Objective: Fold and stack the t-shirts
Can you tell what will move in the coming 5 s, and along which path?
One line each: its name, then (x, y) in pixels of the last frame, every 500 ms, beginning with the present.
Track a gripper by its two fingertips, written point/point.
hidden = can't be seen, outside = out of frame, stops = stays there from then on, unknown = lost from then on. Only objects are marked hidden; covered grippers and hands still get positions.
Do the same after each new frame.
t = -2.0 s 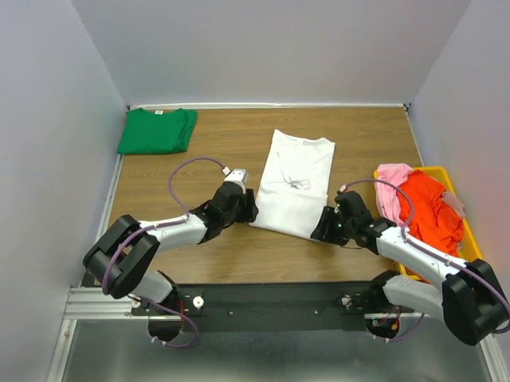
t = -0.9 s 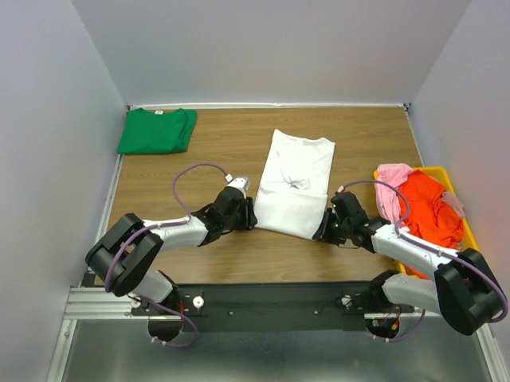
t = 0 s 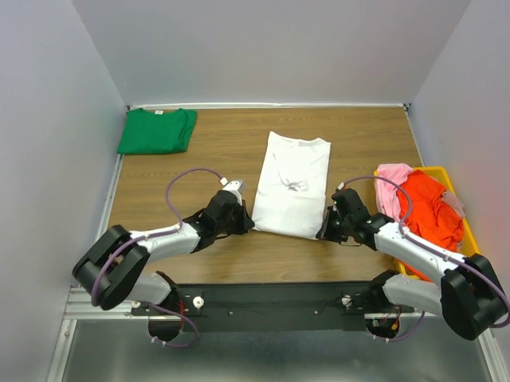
white t-shirt: (292, 187) (284, 197) (285, 205) (287, 202) (286, 200) (287, 206) (288, 207) (287, 205) (287, 200) (284, 191) (278, 181)
robot's left gripper: (254, 224)/(254, 224) (255, 227)/(255, 227) (256, 224)/(256, 224) (262, 212)/(262, 212) (265, 216)/(265, 216) (281, 252)/(281, 252) (277, 245)/(277, 245) (269, 228)/(269, 228) (260, 213)/(260, 213) (254, 197)/(254, 197) (236, 173)/(250, 167)
robot's right gripper: (318, 235)/(318, 235) (324, 228)/(324, 228) (334, 205)/(334, 205) (330, 183)/(330, 183) (334, 181)/(334, 181) (341, 201)/(341, 201) (341, 202)/(341, 202) (336, 189)/(336, 189) (324, 172)/(324, 172) (315, 158)/(315, 158) (300, 135)/(319, 136)

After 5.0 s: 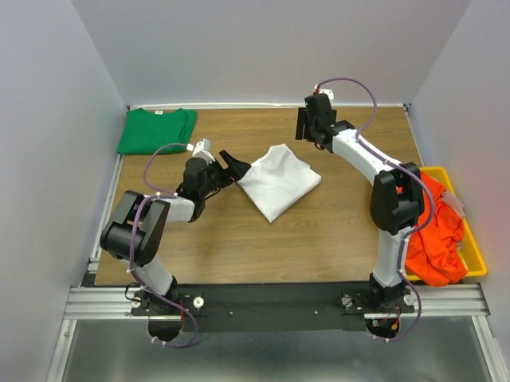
white t-shirt: (278, 181) (278, 181) (278, 181) (278, 181) (279, 181) (284, 183) (257, 169) (220, 148) (203, 136) (192, 131) (181, 125)
robot's left gripper: (235, 171)/(250, 165) (245, 196)/(259, 192) (248, 199)/(262, 193) (253, 193)/(267, 187) (263, 191)/(274, 186) (267, 188)/(267, 188) (240, 170)/(240, 170) (206, 137)/(206, 137) (185, 115)/(185, 115) (174, 118)/(174, 118) (160, 110)/(160, 110)
robot's right gripper: (300, 134)/(319, 135) (294, 161)/(305, 161) (288, 169)/(297, 168) (287, 174)/(295, 174) (285, 181)/(292, 181) (286, 189)/(295, 189) (291, 179)/(306, 178) (296, 177)/(311, 176) (297, 181)/(312, 180) stops

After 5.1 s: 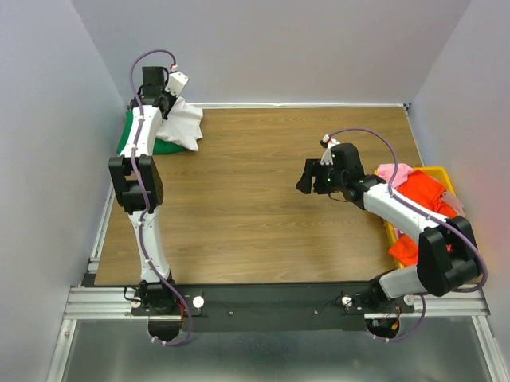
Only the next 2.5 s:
white t-shirt: (178, 124) (173, 123) (168, 121) (165, 128) stops
robot's left gripper: (158, 111)/(158, 111) (152, 109)/(152, 109) (147, 108)/(147, 108) (120, 104)/(144, 111) (164, 112)/(191, 116) (213, 162)/(238, 164)
robot's right gripper: (297, 186)/(312, 185) (296, 187)/(311, 186) (296, 187)/(311, 186) (295, 189)/(311, 188) (301, 180)/(319, 179) (317, 175)/(337, 175)

